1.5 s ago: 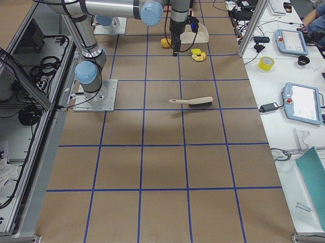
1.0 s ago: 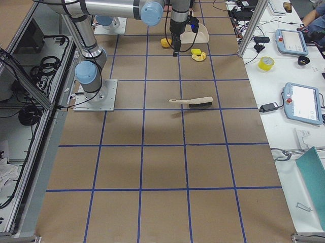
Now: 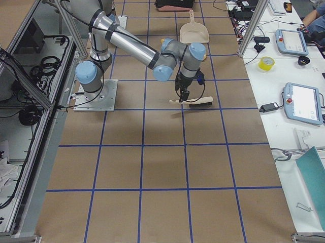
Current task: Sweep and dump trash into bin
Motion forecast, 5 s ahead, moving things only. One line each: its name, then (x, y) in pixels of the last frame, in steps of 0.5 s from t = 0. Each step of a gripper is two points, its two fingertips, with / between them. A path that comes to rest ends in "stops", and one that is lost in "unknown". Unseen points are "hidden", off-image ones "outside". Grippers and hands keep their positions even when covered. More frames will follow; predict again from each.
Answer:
cream hand brush: (194, 102) (195, 101) (196, 101) (197, 100) (195, 88) (194, 76) (192, 64) (192, 55) (192, 47) (191, 43) (189, 39)
yellow-green sponge: hidden hidden hidden (196, 52) (196, 52) (196, 52) (196, 52) (197, 48) (198, 44) (196, 39) (194, 35)
robot's left gripper: outside/(182, 4) (198, 3)/(187, 5) (198, 9)/(188, 10) (197, 13)/(187, 13) (196, 16)/(186, 16) (194, 18)/(185, 18) (191, 19)/(188, 19) stops
robot's right gripper: (176, 90)/(180, 101) (172, 98)/(176, 108) (173, 100)/(176, 107) (176, 101)/(177, 104) (176, 84)/(176, 87) (175, 65)/(176, 67) (173, 58)/(173, 60) (173, 52)/(173, 54) (174, 45)/(174, 46) (174, 38)/(174, 40) (174, 32)/(174, 35)

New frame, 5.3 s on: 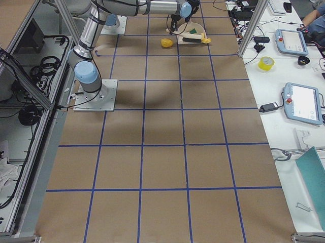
cream hand brush: (188, 37) (192, 39) (196, 41) (200, 42) (201, 41) (198, 39) (193, 37) (197, 41) (190, 47) (182, 53) (169, 54)
beige dustpan: (191, 32) (191, 32) (191, 32) (191, 32) (191, 32) (191, 32) (191, 32) (191, 32) (190, 32) (190, 32) (185, 28)
yellow-green sponge: (193, 32) (193, 32) (193, 32) (193, 32) (193, 32) (193, 32) (193, 32) (193, 32) (193, 33) (192, 33) (187, 29)
curved croissant piece: (205, 40) (204, 40) (203, 39) (202, 39) (201, 39) (201, 40) (200, 41) (199, 39) (198, 41) (198, 41) (193, 38)
robot's right gripper: (171, 32)/(171, 34) (166, 29)/(165, 31) (172, 35)/(173, 37) (186, 46)/(188, 48) (189, 45)/(191, 46) (181, 39)/(183, 40) (177, 37)/(179, 38) (183, 41)/(185, 43) (180, 47)/(182, 48) (160, 50)/(161, 52) (151, 48)/(151, 50)

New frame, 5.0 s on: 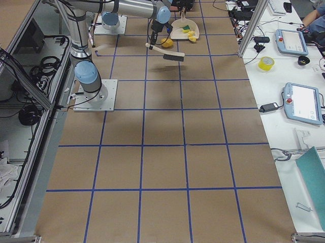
cream hand brush: (169, 54) (165, 51) (161, 48) (157, 45) (158, 42) (160, 36) (161, 31) (158, 31) (155, 31) (158, 37) (165, 46)
beige dustpan: (184, 28) (180, 28) (175, 28) (170, 28) (170, 28) (170, 28) (170, 28) (170, 28) (171, 27) (173, 21) (176, 16)
yellow-orange lump: (167, 43) (167, 43) (167, 43) (167, 43) (167, 41) (166, 34) (165, 27) (165, 27) (165, 27) (168, 22) (170, 17)
yellow-green sponge: (186, 29) (182, 29) (177, 30) (173, 30) (173, 29) (174, 29) (175, 28) (175, 28) (175, 28) (177, 22) (179, 17)
curved croissant piece: (192, 38) (188, 38) (183, 38) (178, 38) (177, 38) (178, 37) (178, 35) (179, 35) (179, 35) (182, 28) (184, 21)
robot's left gripper: (184, 16)/(181, 16) (178, 13)/(175, 13) (173, 16)/(169, 15) (172, 17)/(168, 16) (172, 15)/(168, 14) (172, 15)/(168, 15) (172, 15)/(168, 15) (172, 15)/(168, 15) (172, 15)/(168, 15) (173, 10)/(169, 10) outside
robot's right gripper: (151, 48)/(151, 49) (145, 44)/(145, 45) (140, 39)/(139, 41) (140, 37)/(139, 39) (142, 34)/(141, 35) (144, 27)/(143, 28) (145, 25)/(144, 26) (140, 25)/(139, 26) (137, 24)/(137, 25) (141, 31)/(141, 32) (148, 46)/(148, 47)

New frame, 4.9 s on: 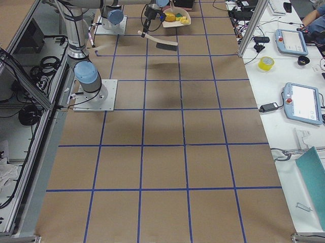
cream hand brush: (161, 43) (178, 59) (193, 76) (199, 94) (202, 102) (202, 104) stops
robot's right gripper: (146, 43)/(146, 44) (159, 56)/(159, 58) (172, 71)/(173, 73) (180, 94)/(180, 97) (181, 101)/(181, 105) (181, 103)/(181, 106) (181, 100)/(182, 107) (185, 94)/(186, 104) (186, 79)/(188, 90) (184, 73)/(186, 84) (183, 73)/(185, 84)

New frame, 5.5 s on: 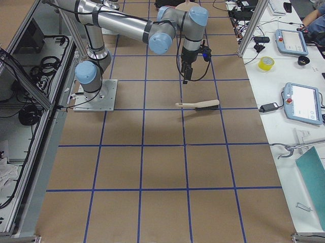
beige dustpan: (189, 10) (192, 23) (192, 27) stops
robot's left gripper: (190, 2)/(186, 2) (193, 10)/(189, 10) (193, 14)/(189, 14) (193, 15)/(189, 15) (195, 13)/(187, 13) (194, 10)/(186, 10) (189, 2)/(180, 4) outside outside outside outside
robot's right gripper: (183, 73)/(185, 84) (183, 73)/(185, 84) (183, 73)/(185, 84) (185, 71)/(186, 82) (189, 49)/(188, 60) (182, 33)/(179, 42) (176, 31)/(174, 41) stops

